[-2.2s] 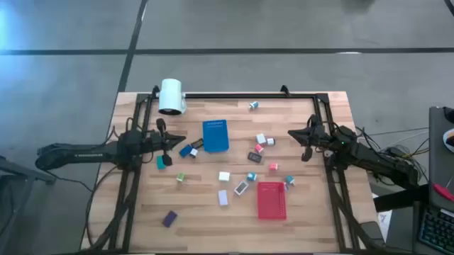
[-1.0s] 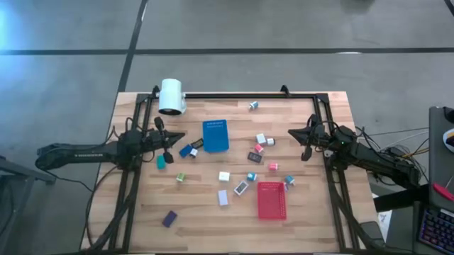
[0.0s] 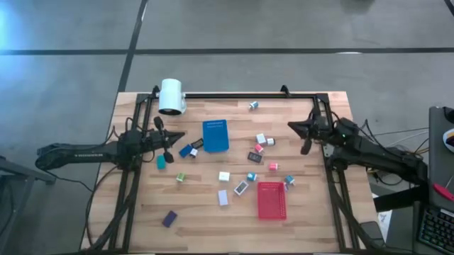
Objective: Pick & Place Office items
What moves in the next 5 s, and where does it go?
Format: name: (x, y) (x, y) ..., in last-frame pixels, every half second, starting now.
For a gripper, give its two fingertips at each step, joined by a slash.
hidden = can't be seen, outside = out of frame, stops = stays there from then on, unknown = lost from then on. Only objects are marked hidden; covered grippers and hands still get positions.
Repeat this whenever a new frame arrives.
small white and black stamp: (270, 142) (270, 142) (270, 142) (270, 142) (270, 142) (270, 140) (272, 133) (273, 125) (279, 128) (283, 133) (285, 133)
right gripper: (287, 123)/(287, 125) (279, 124)/(279, 126) (273, 128)/(272, 133) (270, 132)/(269, 140) (270, 137)/(269, 145) (270, 137)/(269, 144) (272, 130)/(270, 137) (273, 123)/(270, 130) (279, 124)/(275, 132) (280, 129)/(278, 137) (281, 129)/(279, 138)

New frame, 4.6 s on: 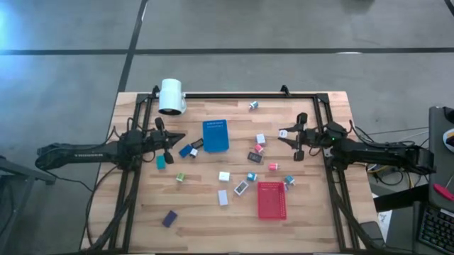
small white and black stamp: (283, 134) (285, 133) (290, 134) (293, 136) (291, 141) (286, 150) hidden hidden hidden hidden hidden
right gripper: (280, 130)/(278, 138) (282, 129)/(280, 138) (286, 130)/(285, 139) (290, 131)/(288, 140) (287, 137)/(287, 146) (282, 146)/(284, 155) (278, 158)/(281, 167) (274, 171)/(277, 180) (270, 185)/(274, 193) (269, 195)/(272, 202) (269, 198)/(273, 205)

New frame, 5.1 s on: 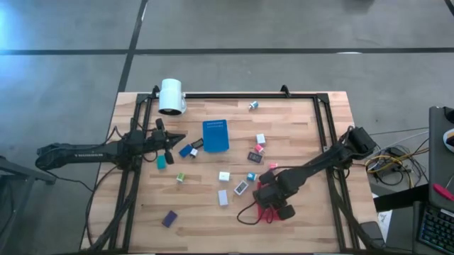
right gripper: (269, 199)/(273, 205) (268, 199)/(274, 206) (268, 197)/(273, 204) (268, 195)/(273, 202) (271, 182)/(275, 187) (285, 154)/(286, 156) (294, 135)/(294, 136) (296, 135)/(296, 137) (291, 136)/(291, 137) (289, 139)/(289, 140) (288, 139)/(288, 140)

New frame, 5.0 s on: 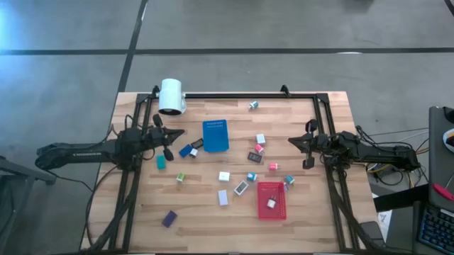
blue rectangular ink pad: (186, 151) (186, 151) (186, 151) (186, 151) hidden hidden hidden hidden (184, 132) (177, 132) (175, 135)
left gripper: (184, 131)/(184, 130) (179, 128)/(179, 127) (181, 140)/(179, 136) (184, 149)/(181, 143) (187, 153)/(183, 145) (188, 154)/(183, 147) (187, 154)/(183, 148) (186, 145)/(182, 138) (186, 138)/(183, 130) (180, 138)/(176, 129) (178, 141)/(174, 131)

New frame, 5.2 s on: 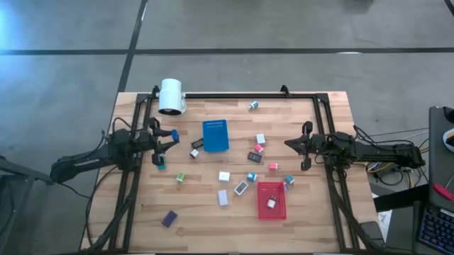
blue rectangular ink pad: (175, 136) (191, 124) (200, 117) hidden hidden hidden hidden (216, 140) stops
left gripper: (178, 142)/(175, 132) (192, 129)/(189, 120) (205, 126)/(203, 118) (216, 136)/(214, 128) (216, 139)/(215, 131) (217, 142)/(215, 134) (209, 140)/(208, 133) (194, 132)/(194, 129) (183, 129)/(183, 127) (181, 130)/(181, 129) (183, 133)/(183, 131)

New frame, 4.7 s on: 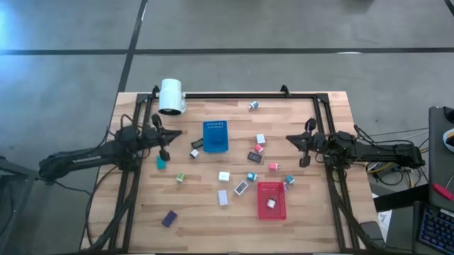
right gripper: (286, 137)/(286, 138) (287, 134)/(287, 135) (285, 133)/(285, 135) (276, 136)/(277, 139) (266, 139)/(268, 144) (259, 141)/(262, 148) (258, 142)/(262, 150) stops

